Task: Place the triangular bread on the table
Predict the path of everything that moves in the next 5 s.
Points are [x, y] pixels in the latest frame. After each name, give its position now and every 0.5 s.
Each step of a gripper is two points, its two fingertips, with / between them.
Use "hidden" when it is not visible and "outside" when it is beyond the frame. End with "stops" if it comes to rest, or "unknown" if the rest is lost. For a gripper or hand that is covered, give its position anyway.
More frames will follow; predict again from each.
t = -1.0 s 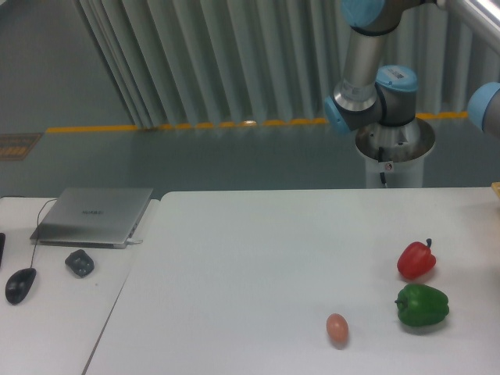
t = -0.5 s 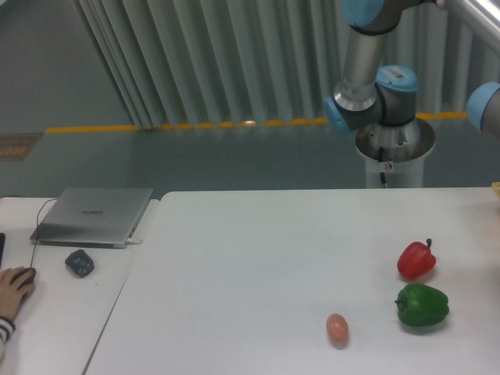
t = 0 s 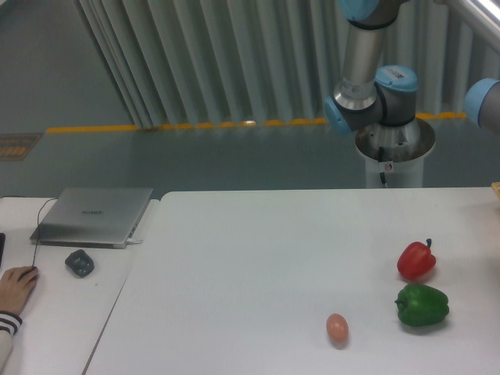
triangular bread: hidden hidden hidden hidden hidden hidden hidden hidden hidden [468, 264] [462, 276]
gripper: outside outside outside outside outside outside outside outside outside [465, 257]/[465, 257] [470, 267]/[463, 259]

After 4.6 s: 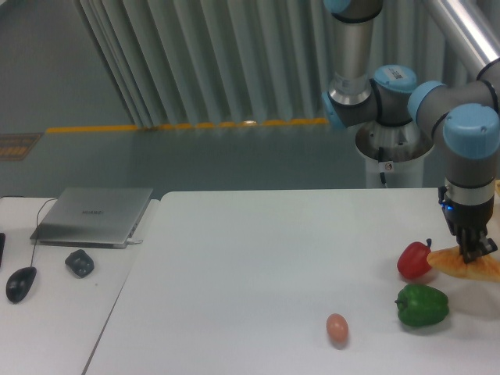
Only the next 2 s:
triangular bread: [468, 264] [462, 277] [455, 290] stops
gripper: [465, 258]/[465, 258] [471, 270]/[461, 258] [480, 278]/[453, 247] [492, 279]/[465, 247] outside/[495, 245]

